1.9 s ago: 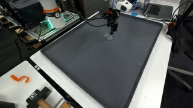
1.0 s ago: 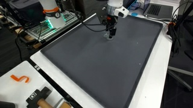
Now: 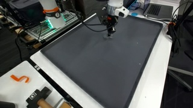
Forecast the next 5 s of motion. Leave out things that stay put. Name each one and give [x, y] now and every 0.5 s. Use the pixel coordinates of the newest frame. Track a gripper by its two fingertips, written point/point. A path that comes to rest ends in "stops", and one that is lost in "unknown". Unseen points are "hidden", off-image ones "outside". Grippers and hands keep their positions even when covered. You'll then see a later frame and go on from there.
gripper: [109, 36]/[109, 36] [109, 36]/[109, 36] [110, 38]/[108, 34] [112, 38]/[108, 32] [112, 37]/[108, 30] [115, 27]/[112, 21] [121, 17]/[118, 12] [123, 16]/[121, 12] [121, 19]/[120, 17] [120, 21]/[120, 20] [121, 22]/[121, 21]

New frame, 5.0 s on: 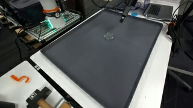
gripper: [121, 22]/[121, 21] [122, 22]/[123, 22] [123, 24]/[126, 22] [121, 29]/[127, 24] [117, 35]/[127, 27] [114, 42]/[125, 33] [108, 45]/[118, 35] [105, 44]/[114, 33] [102, 42]/[109, 30] [101, 41]/[107, 29] [100, 40]/[107, 28]

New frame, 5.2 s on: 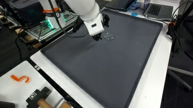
gripper: [101, 39]/[107, 27] [103, 34]/[108, 22] [104, 27]/[109, 17] [107, 20]/[110, 12] [108, 20]/[110, 12] [108, 24]/[115, 17] [107, 28]/[117, 23] [103, 31]/[114, 28] [102, 34]/[112, 31] [104, 36]/[111, 34] [108, 35]/[109, 35]

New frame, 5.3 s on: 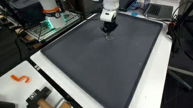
gripper: [108, 35]/[109, 35] [108, 35]/[109, 35] [105, 36]/[111, 34] [104, 35]/[114, 32] [108, 31]/[118, 27] [108, 26]/[119, 20] [104, 25]/[118, 18] [103, 28]/[117, 21] [103, 32]/[117, 25] [104, 35]/[118, 28] [106, 37]/[119, 29]

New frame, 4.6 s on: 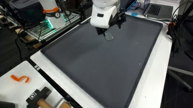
gripper: [104, 35]/[118, 28] [106, 37]/[119, 29] [109, 37]/[122, 30] [114, 37]/[124, 29] [120, 33]/[125, 26] [124, 28]/[125, 23] [125, 24]/[124, 20] [123, 20]/[121, 17] [121, 17]/[120, 16] [119, 17]/[118, 16] [118, 16]/[117, 15]

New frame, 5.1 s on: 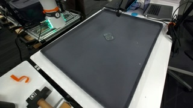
gripper: [118, 16]/[117, 15] [117, 17]/[117, 15] [114, 19]/[117, 16] [113, 20]/[119, 15] [114, 13]/[121, 8] [114, 8]/[122, 4] [114, 9]/[122, 5] [115, 17]/[123, 12] [113, 25]/[116, 18] [114, 25]/[117, 18] [113, 30]/[111, 22]

